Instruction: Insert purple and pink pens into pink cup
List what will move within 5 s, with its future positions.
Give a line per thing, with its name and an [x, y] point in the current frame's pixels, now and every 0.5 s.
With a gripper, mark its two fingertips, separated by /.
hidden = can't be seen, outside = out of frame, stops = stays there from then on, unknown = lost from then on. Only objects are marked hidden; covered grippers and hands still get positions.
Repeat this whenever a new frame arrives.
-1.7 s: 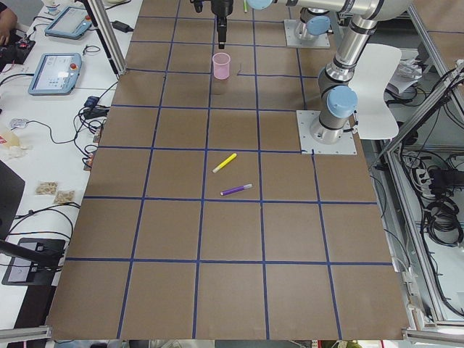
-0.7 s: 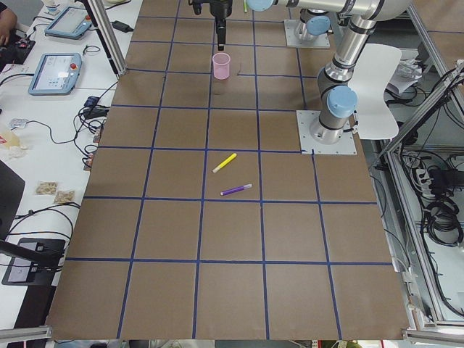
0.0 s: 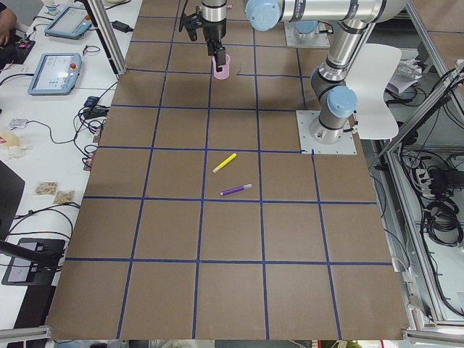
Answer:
purple pen: [236, 190] [236, 190] [236, 190] [236, 190] [236, 189] [236, 189] [236, 189] [236, 186] [235, 184] [231, 165] [226, 139]
pink pen: [222, 9] [222, 9] [222, 9] [222, 9] [220, 6] [218, 4] [216, 1] [202, 8] [188, 16] [192, 27] [203, 39]
robot's left gripper: [219, 73]/[211, 59] [225, 117]/[213, 101] [222, 157]/[211, 142] [230, 184]/[218, 169] [239, 192]/[227, 176] [237, 194]/[226, 179] [235, 191]/[228, 182] [234, 190]/[230, 185] [233, 186]/[232, 185] [230, 179]/[229, 177] [221, 151]/[220, 149]
robot's right gripper: outside [212, 1]/outside [216, 11]/[215, 2] [218, 12]/[217, 5] [218, 14]/[217, 8] [218, 12]/[217, 10] [212, 5]/[212, 4] outside [179, 13]/[179, 12] [190, 35]/[189, 33] [202, 38]/[202, 36]

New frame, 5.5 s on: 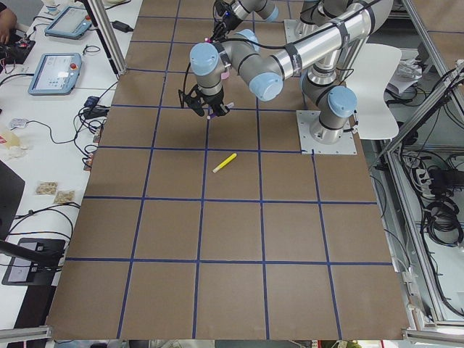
purple pen: [220, 111] [220, 86] [220, 63] [220, 57] [219, 51] [220, 54] [220, 59] [221, 63] [221, 65] stops
pink pen: [215, 51] [218, 59] [220, 67] stops
robot's left gripper: [219, 114]/[217, 113] [221, 87]/[219, 86] [222, 67]/[220, 67] [221, 56]/[219, 55] [221, 55]/[219, 54] [224, 60]/[222, 60] [224, 62]/[223, 62] [223, 63]/[221, 62] [224, 63]/[222, 62] [228, 60]/[214, 57] [227, 55]/[210, 52]
robot's right gripper: [210, 47]/[210, 45] [211, 52]/[211, 50] [209, 51]/[207, 43] [199, 40]/[199, 30] [191, 18]/[191, 8] outside outside stops

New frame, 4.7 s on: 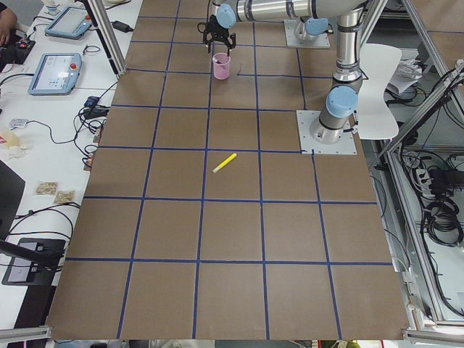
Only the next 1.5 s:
robot's left gripper: [228, 57]/[210, 54] [229, 56]/[212, 51] [229, 61]/[219, 51] [223, 64]/[221, 50]

